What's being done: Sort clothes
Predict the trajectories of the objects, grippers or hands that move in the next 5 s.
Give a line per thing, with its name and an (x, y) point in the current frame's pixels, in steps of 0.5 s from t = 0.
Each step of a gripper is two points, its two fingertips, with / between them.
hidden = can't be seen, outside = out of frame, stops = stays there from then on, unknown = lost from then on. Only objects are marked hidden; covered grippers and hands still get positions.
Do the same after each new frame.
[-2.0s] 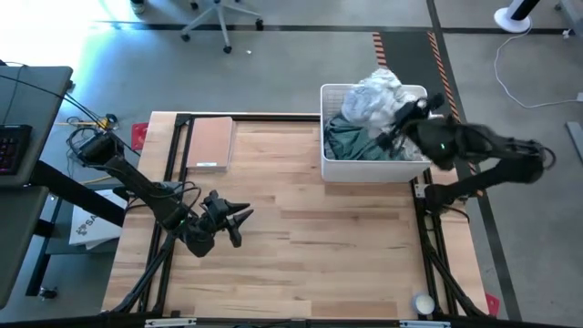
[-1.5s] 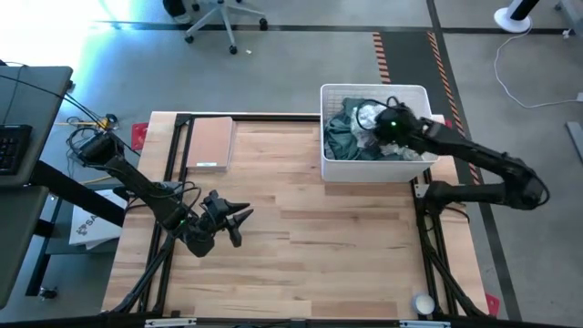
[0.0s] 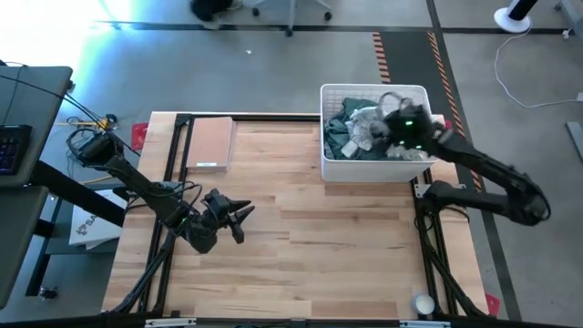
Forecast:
robot's left gripper: (251, 202)/(254, 206) (252, 202)/(255, 206) (253, 199)/(256, 202) (255, 158)/(258, 163) (227, 162)/(229, 167) (228, 171)/(229, 175) stops
robot's right gripper: (371, 133)/(379, 126) (377, 122)/(387, 116) (398, 140)/(403, 130) (388, 169)/(388, 160) (384, 170)/(384, 159) (379, 180)/(377, 169) (385, 183)/(384, 170) (364, 188)/(367, 176) (372, 203)/(370, 189) (383, 186)/(391, 177) (372, 201)/(377, 190)

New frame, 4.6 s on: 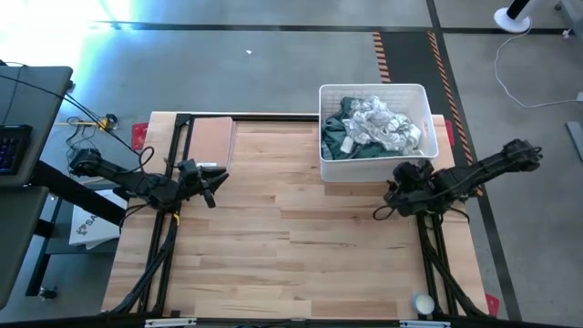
robot's right gripper: (387, 181)/(396, 172) (369, 203)/(373, 191) (388, 180)/(390, 169) (383, 208)/(382, 205) (385, 191)/(385, 191) (372, 196)/(372, 196) (369, 193)/(369, 193) (369, 193)/(369, 193) stops

